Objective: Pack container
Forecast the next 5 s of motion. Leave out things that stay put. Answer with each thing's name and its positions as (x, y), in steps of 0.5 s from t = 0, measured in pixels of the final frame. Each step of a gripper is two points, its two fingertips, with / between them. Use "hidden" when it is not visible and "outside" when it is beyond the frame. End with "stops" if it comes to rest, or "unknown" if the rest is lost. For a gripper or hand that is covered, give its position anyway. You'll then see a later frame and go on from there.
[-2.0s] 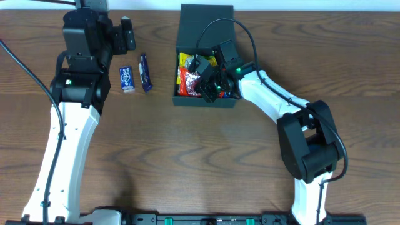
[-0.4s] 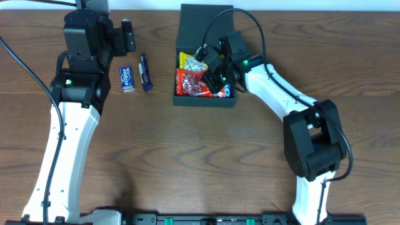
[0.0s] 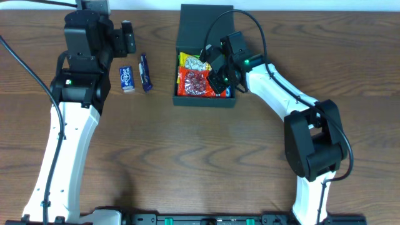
dark blue snack bar: (145, 72) (145, 72) (145, 72) (145, 72) (145, 72) (145, 72) (146, 72) hidden (236, 55) (231, 71) (229, 78)
left gripper: (131, 48)/(101, 48) (132, 49)/(102, 49) (146, 61)/(123, 61) (153, 71)/(133, 71) (155, 77)/(139, 77) (152, 78)/(142, 78) (162, 75)/(155, 75) (193, 67)/(186, 66) (234, 64)/(228, 63) (232, 68)/(222, 66) (174, 51)/(159, 50)
right gripper: (209, 79)/(212, 83) (225, 32)/(227, 36) (231, 34)/(233, 38) (230, 36)/(232, 39) (230, 37)/(231, 40) (230, 37)/(231, 40) (244, 34)/(245, 38) (277, 28)/(278, 31) (289, 28)/(290, 32) (290, 33)/(290, 36) (290, 34)/(291, 38)

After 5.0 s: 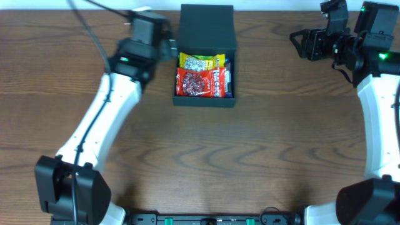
blue Eclipse gum pack: hidden (127, 79) (127, 79) (127, 79) (127, 79) (128, 79) (170, 46) hidden hidden (221, 55) (221, 55)
left gripper: (174, 51)/(159, 50) (146, 72)/(129, 72) (146, 79)/(127, 79) (139, 77)/(119, 77) (136, 79)/(121, 80) (135, 79)/(122, 80) (174, 50)/(169, 42) (208, 54)/(211, 42) (217, 63)/(221, 51) (206, 50)/(210, 37) (180, 39)/(183, 25)
right gripper: (290, 34)/(291, 38) (290, 34)/(291, 38) (290, 34)/(291, 38) (290, 34)/(291, 38) (290, 34)/(291, 38) (289, 34)/(290, 38) (289, 34)/(290, 38) (289, 34)/(290, 38) (288, 35)/(289, 39) (290, 36)/(290, 40) (270, 39)/(271, 43)

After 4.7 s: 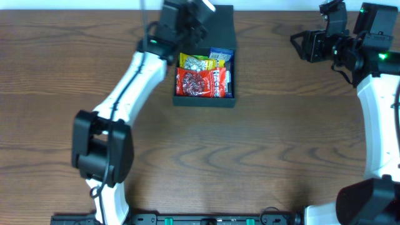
dark green hinged box: (205, 56) (205, 56) (205, 56) (205, 56) (205, 56) (205, 56) (205, 56) (204, 57) (202, 56) (201, 53) (200, 48)
blue Eclipse gum pack: (221, 55) (221, 55) (220, 55) (219, 55) (219, 55) (220, 55) (220, 55) (218, 55) (217, 55) (215, 50) (214, 45)
left gripper: (198, 41)/(202, 27) (164, 36)/(166, 22) (140, 33)/(139, 19) (142, 34)/(140, 21) (142, 35)/(141, 22) (149, 38)/(147, 28) (161, 44)/(160, 38) (166, 45)/(164, 41) (169, 44)/(167, 40) (169, 37)/(168, 34) (168, 29)/(166, 25)
right gripper: (291, 37)/(291, 41) (252, 42)/(253, 45) (221, 46)/(222, 49) (216, 49)/(217, 52) (218, 43)/(219, 46) (226, 38)/(227, 42) (238, 44)/(239, 47) (237, 45)/(237, 48) (232, 42)/(233, 46) (231, 35)/(232, 39) (231, 26)/(231, 31)

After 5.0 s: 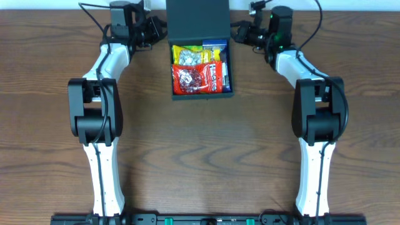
dark green hinged box: (200, 48) (200, 50) (201, 51) (202, 63) (203, 79) (202, 77) stops
left gripper: (168, 29)/(166, 25) (168, 30)/(167, 26) (167, 29)/(166, 26) (167, 28)/(167, 24) (165, 32)/(165, 29) (174, 51)/(175, 48) (198, 71)/(201, 69) (202, 79)/(205, 77) stops
right gripper: (231, 26)/(231, 31) (231, 27)/(232, 31) (232, 25)/(233, 30) (230, 29)/(231, 32) (234, 34)/(235, 37) (252, 32)/(254, 35) (265, 52)/(267, 55) (250, 96)/(252, 99) (237, 104)/(237, 107) (228, 106)/(227, 109) (232, 100)/(232, 104)

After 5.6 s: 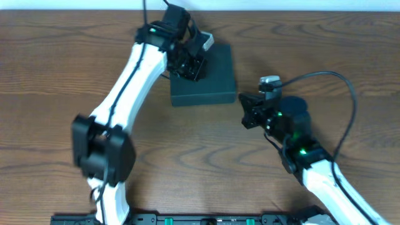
left gripper: (196, 79)/(199, 77) (189, 106)/(192, 104) (182, 134)/(184, 131) (171, 150)/(172, 147) (154, 149)/(154, 148) (136, 148)/(136, 148) (122, 148)/(121, 150) (123, 150)/(122, 152) (129, 148)/(128, 150) stops
right gripper: (239, 95)/(239, 98) (234, 112)/(234, 115) (229, 129)/(229, 132) (225, 139)/(226, 142) (225, 139)/(226, 142) (225, 139)/(225, 142) (224, 139)/(225, 142) (224, 139)/(225, 142) (224, 139)/(225, 142) (229, 139)/(229, 142) (235, 139)/(234, 141)

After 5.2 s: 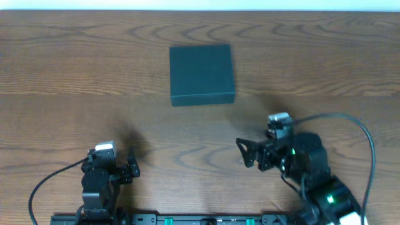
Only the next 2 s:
right gripper: (238, 139)/(236, 141) (249, 148)/(248, 151) (251, 147)/(249, 149) stops

